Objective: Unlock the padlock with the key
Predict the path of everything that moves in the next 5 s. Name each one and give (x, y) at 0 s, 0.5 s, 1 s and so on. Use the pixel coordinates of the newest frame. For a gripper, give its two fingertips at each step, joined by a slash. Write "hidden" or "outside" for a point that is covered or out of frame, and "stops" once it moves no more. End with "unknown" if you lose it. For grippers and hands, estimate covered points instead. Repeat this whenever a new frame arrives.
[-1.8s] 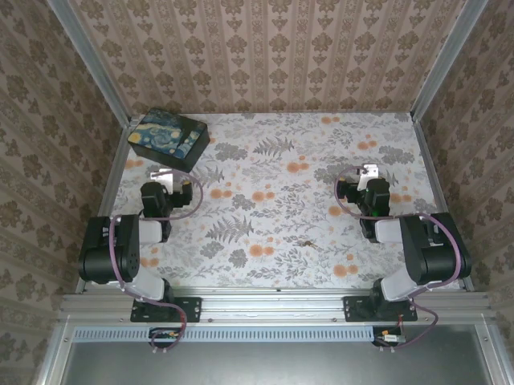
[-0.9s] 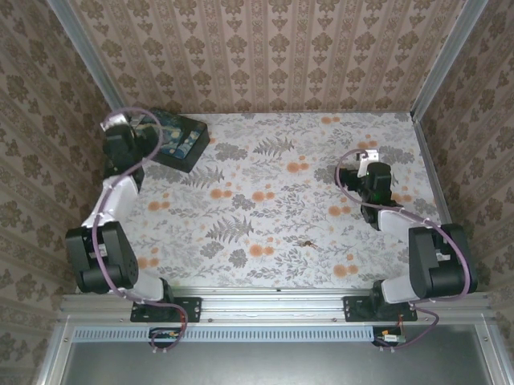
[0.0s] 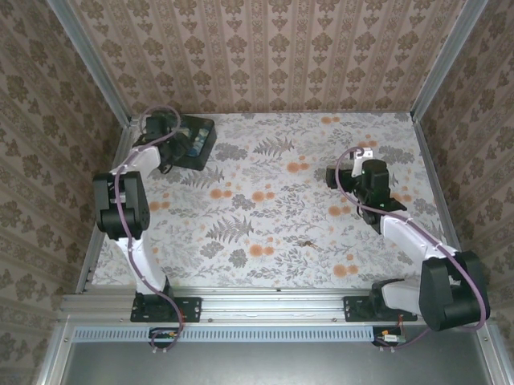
Starry Night painted box: (178, 141) (236, 173) (249, 186) (243, 191) (239, 189) (239, 188) (239, 188) (246, 188) (251, 187) (252, 185) (252, 183)
small keys on a ring: (308, 243) (308, 243) (308, 243) (308, 243) (308, 243) (308, 243) (306, 243) (302, 241) (294, 227) (284, 207) (272, 192)
robot's left gripper: (169, 162)/(187, 147) (216, 191)/(238, 185) (205, 191)/(227, 184) (221, 166)/(240, 157) (214, 160)/(233, 152) (212, 203)/(236, 201) (219, 211)/(244, 210) (230, 217)/(254, 217) (270, 223)/(289, 222) (233, 204)/(253, 200) (260, 193)/(273, 181)
robot's right gripper: (332, 168)/(359, 166) (327, 168)/(354, 166) (279, 182)/(300, 176) (250, 212)/(270, 205) (261, 207)/(279, 202) (298, 240)/(313, 240) (299, 242)/(308, 241) (302, 236)/(302, 236) (305, 231)/(305, 231) (296, 209)/(296, 209) (276, 190)/(276, 190)

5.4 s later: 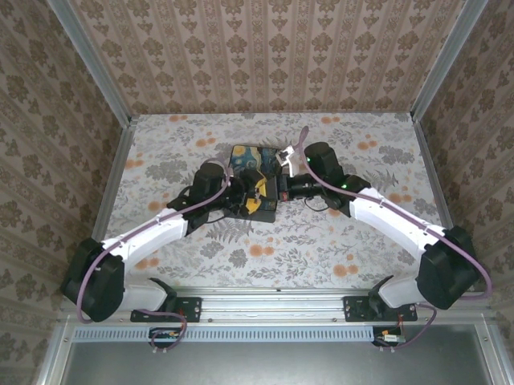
small keys on a ring: (258, 194) (255, 193) (254, 191) (255, 190) (256, 187) (256, 184) (256, 181) (258, 187) (259, 193) (259, 197) (259, 198)
robot's left gripper: (260, 200)/(266, 181) (257, 190)/(258, 176) (252, 187)/(253, 184) (254, 181)/(255, 181) (260, 177)/(260, 177) (261, 174)/(261, 174) (262, 171)/(262, 171) (263, 172)/(263, 172) (255, 176)/(259, 171) (251, 183)/(257, 180) (257, 187)/(259, 185)
robot's right gripper: (260, 191)/(260, 191) (255, 192)/(255, 192) (254, 191)/(254, 191) (258, 192)/(264, 193) (261, 180)/(266, 182) (258, 183)/(262, 184) (259, 181)/(260, 182) (260, 179)/(261, 179) (262, 185)/(262, 185) (265, 195)/(265, 195) (264, 199)/(264, 199)

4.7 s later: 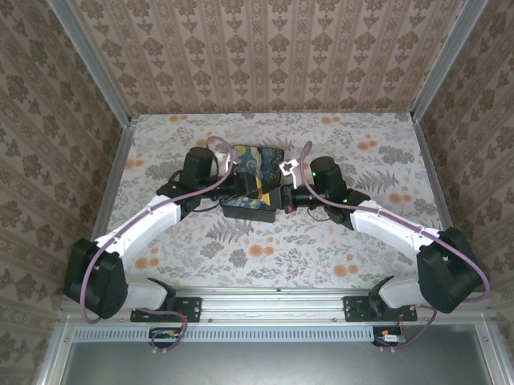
small keys on a ring: (259, 199) (259, 198) (259, 197) (259, 197) (255, 197) (251, 197) (250, 197) (248, 196) (246, 194) (248, 191) (252, 184)
robot's left gripper: (255, 187)/(260, 185) (257, 187)/(259, 186) (257, 187)/(259, 186) (259, 187)/(259, 187) (257, 190)/(257, 190) (251, 191)/(251, 191) (247, 192)/(247, 192) (246, 191)/(246, 191) (246, 190)/(246, 190) (241, 191)/(245, 187) (244, 183)/(249, 182)
robot's right gripper: (264, 198)/(264, 198) (264, 199)/(264, 199) (264, 199)/(264, 199) (263, 199)/(263, 199) (264, 200)/(267, 199) (260, 206)/(267, 200) (253, 204)/(262, 194) (248, 202)/(256, 192) (249, 197)/(250, 194) (249, 196)/(249, 196) (260, 191)/(260, 191)

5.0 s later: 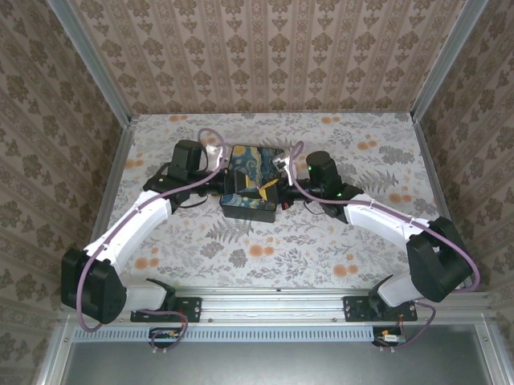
small keys on a ring: (252, 184) (256, 188) (260, 192) (262, 191) (260, 183) (259, 178) (257, 175) (256, 175) (256, 174) (255, 175) (256, 180)
robot's left gripper: (244, 183)/(249, 182) (255, 181)/(258, 183) (259, 185)/(261, 187) (261, 187)/(261, 187) (260, 177)/(260, 177) (254, 169)/(254, 169) (254, 167)/(254, 167) (253, 166)/(253, 166) (253, 165)/(253, 165) (252, 166)/(252, 166) (251, 173)/(253, 172)
robot's right gripper: (260, 191)/(260, 191) (263, 195)/(263, 195) (262, 193)/(262, 193) (262, 192)/(262, 192) (264, 187)/(267, 184) (262, 173)/(265, 173) (261, 170)/(263, 171) (258, 173)/(260, 174) (257, 173)/(257, 173) (259, 173)/(259, 173) (259, 181)/(259, 181)

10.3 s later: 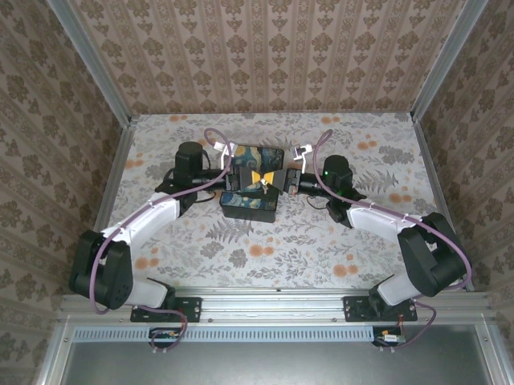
Starry Night painted box: (252, 183) (252, 183) (252, 183) (252, 183) (252, 183) (252, 183) (252, 183) (242, 179) (224, 173) (220, 171) (220, 171)
small keys on a ring: (263, 184) (263, 183) (262, 180) (260, 177) (265, 176) (292, 177) (319, 179) (331, 181) (325, 184) (318, 186) (317, 188)
robot's left gripper: (257, 178)/(259, 178) (259, 176)/(259, 176) (259, 173)/(259, 173) (257, 171)/(257, 171) (257, 169)/(257, 169) (252, 176)/(257, 173) (279, 198)/(294, 199) (282, 213)/(299, 213) (232, 207)/(250, 204) (228, 205)/(248, 202) (231, 198)/(247, 192)
robot's right gripper: (265, 177)/(265, 177) (265, 177)/(265, 177) (263, 175)/(265, 176) (262, 176)/(263, 176) (262, 174)/(262, 174) (270, 180)/(270, 180) (319, 179)/(319, 179) (338, 183)/(338, 183) (325, 187)/(325, 187) (321, 186)/(321, 186) (321, 189)/(321, 189)

